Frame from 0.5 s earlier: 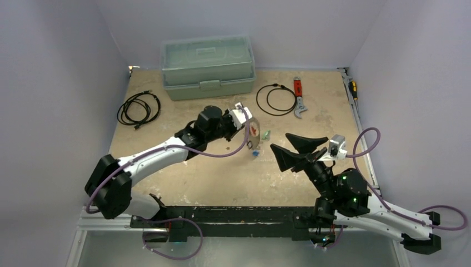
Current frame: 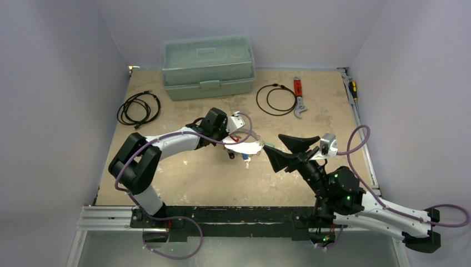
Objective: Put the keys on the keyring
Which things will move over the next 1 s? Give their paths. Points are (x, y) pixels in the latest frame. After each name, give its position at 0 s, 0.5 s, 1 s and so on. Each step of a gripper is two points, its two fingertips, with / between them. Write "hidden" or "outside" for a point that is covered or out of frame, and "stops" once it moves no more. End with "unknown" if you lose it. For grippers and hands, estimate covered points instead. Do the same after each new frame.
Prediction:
large metal keyring with tagged keys: (244, 147) (237, 143) (229, 139)
robot's left gripper: (216, 132)/(218, 136) (185, 116)/(197, 132) (169, 111)/(195, 115)
robot's right gripper: (264, 145)/(277, 135) (263, 145)/(279, 134) (246, 114)/(264, 117)

